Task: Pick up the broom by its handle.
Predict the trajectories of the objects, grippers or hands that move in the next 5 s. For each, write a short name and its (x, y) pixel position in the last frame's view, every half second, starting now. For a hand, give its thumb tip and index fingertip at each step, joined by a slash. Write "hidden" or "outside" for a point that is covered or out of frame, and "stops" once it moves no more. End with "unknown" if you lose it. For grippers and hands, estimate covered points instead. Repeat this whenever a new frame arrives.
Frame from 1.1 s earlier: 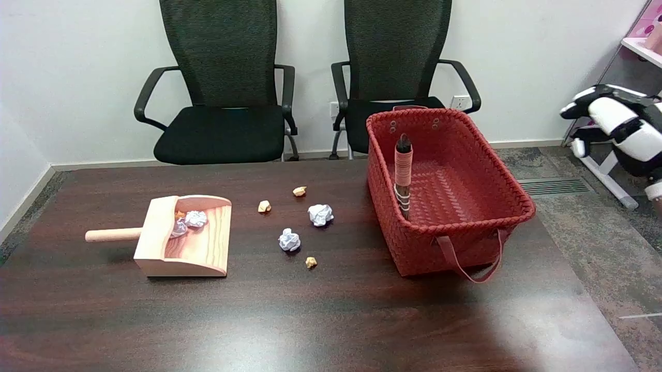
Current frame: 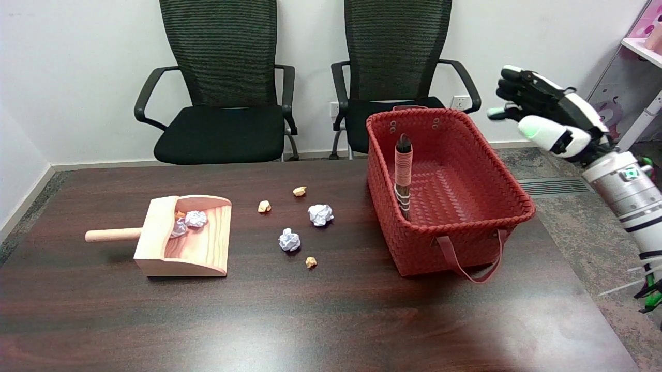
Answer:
small straw broom with wrapped handle: (403, 193) (403, 193) (403, 193) (403, 193) (403, 193) (403, 194) (404, 193) (405, 187) (410, 167) (420, 135) (425, 116)
five-fingered robot hand: (490, 115)/(504, 70) (451, 109)/(469, 75) (412, 114)/(430, 83) (374, 130)/(390, 93) (362, 154)/(370, 104) (371, 174)/(371, 129) (385, 184)/(380, 149) (390, 180)/(384, 144) (396, 156)/(391, 119) (408, 118)/(403, 79) (416, 95)/(410, 55)

